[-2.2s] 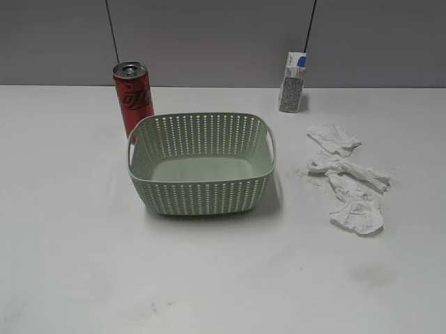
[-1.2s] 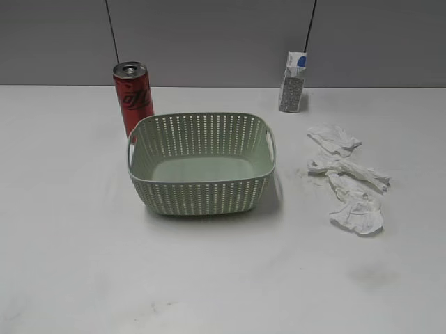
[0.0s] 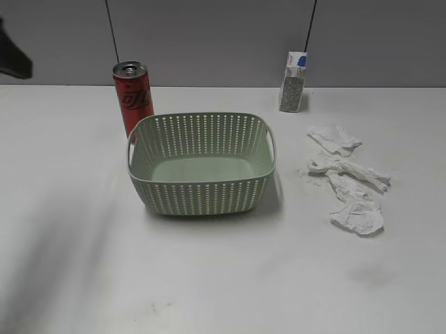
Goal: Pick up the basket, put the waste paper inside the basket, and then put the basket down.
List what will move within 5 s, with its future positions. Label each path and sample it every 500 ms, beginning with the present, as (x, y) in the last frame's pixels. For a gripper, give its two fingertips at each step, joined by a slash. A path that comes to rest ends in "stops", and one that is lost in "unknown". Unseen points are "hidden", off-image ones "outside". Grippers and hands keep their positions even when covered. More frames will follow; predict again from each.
robot's left gripper: outside/(28, 74) (88, 102)/(126, 110) (111, 140)/(147, 147) (125, 165)/(153, 170) (143, 167)/(143, 167) (150, 142)/(150, 142) (139, 148)/(139, 148) (137, 150)/(137, 150) (138, 152)/(138, 152) (139, 153)/(139, 153) (144, 149)/(144, 149)
robot's right gripper: outside outside outside outside outside outside outside (382, 98)/(411, 98) (337, 124)/(359, 122) (336, 145)/(349, 143) (348, 120)/(348, 120)

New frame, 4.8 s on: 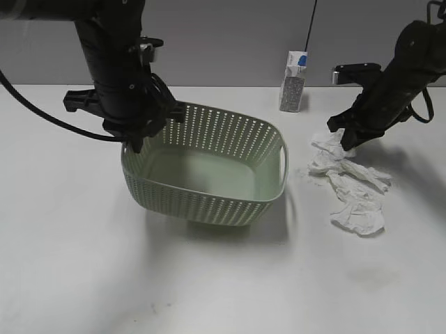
green perforated basket: (205, 164) (204, 163) (203, 162) (202, 161) (201, 160) (200, 159) (199, 158) (198, 157) (197, 156) stops
small white tissue: (333, 144) (319, 148) (306, 151) (292, 155) (279, 159) (265, 162) (251, 166) (238, 170) (224, 173) (211, 177) (203, 179)
robot's left gripper: (140, 152)/(140, 152) (134, 138)/(134, 138) (138, 138)/(138, 138) (135, 141)/(135, 141) (134, 142)/(134, 142) (134, 143)/(134, 143) (133, 143)/(134, 143) (133, 143)/(134, 143) (133, 143)/(133, 143) (131, 145)/(131, 145) (129, 147)/(129, 147)
robot's right gripper: (345, 147)/(345, 147) (319, 40)/(319, 40) (217, 127)/(235, 120) (237, 125)/(266, 109) (345, 134)/(378, 128) (350, 180)/(378, 170) (361, 176)/(361, 176) (371, 143)/(371, 143) (369, 126)/(369, 126) (353, 160)/(365, 158) (345, 144)/(370, 137)

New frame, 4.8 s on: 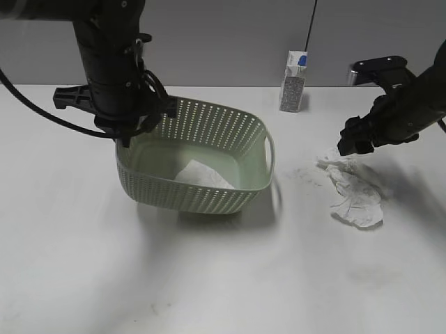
green perforated basket: (195, 154) (194, 154) (194, 155) (197, 151) (200, 149) (199, 151) (198, 152) (197, 153) (197, 153) (201, 150) (218, 153)
small white tissue: (203, 179) (203, 179) (202, 180) (206, 176) (209, 173) (207, 176) (206, 177) (206, 178) (206, 178) (208, 175) (226, 177)
twisted white tissue: (353, 171) (357, 167) (358, 164) (288, 142) (228, 131) (220, 166) (220, 167) (220, 168) (220, 168) (223, 166) (239, 167)
large crumpled white tissue: (356, 198) (356, 198) (351, 202) (350, 202) (349, 202) (349, 203) (350, 204) (349, 203) (352, 179) (292, 95) (288, 119)
robot's left gripper: (129, 147)/(129, 147) (128, 147)/(129, 147) (127, 146)/(128, 146) (133, 141)/(133, 141) (135, 142)/(136, 142) (133, 144)/(133, 144) (133, 144)/(133, 144) (132, 144)/(133, 144) (132, 144)/(133, 144) (135, 142)/(136, 142) (140, 145)/(141, 145)
robot's right gripper: (342, 151)/(372, 144) (343, 170)/(362, 165) (350, 159)/(351, 159) (318, 94)/(319, 94) (222, 127)/(224, 126) (219, 127)/(249, 111) (322, 151)/(354, 140) (332, 203)/(363, 190) (347, 191)/(349, 190) (289, 97)/(291, 96) (232, 158)/(257, 142)

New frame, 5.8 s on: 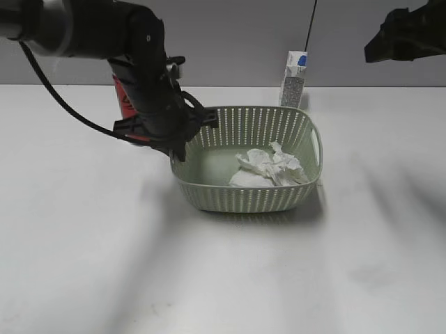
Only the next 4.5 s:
large crumpled white tissue: (286, 165) (278, 165) stops
robot's left gripper: (185, 159)/(186, 159) (167, 154)/(200, 152) (48, 78)/(91, 79) outside outside outside stops
robot's right gripper: (367, 56)/(405, 55) (370, 59)/(408, 57) (382, 38)/(419, 39) (396, 53)/(435, 54) (426, 133)/outside outside outside outside outside outside

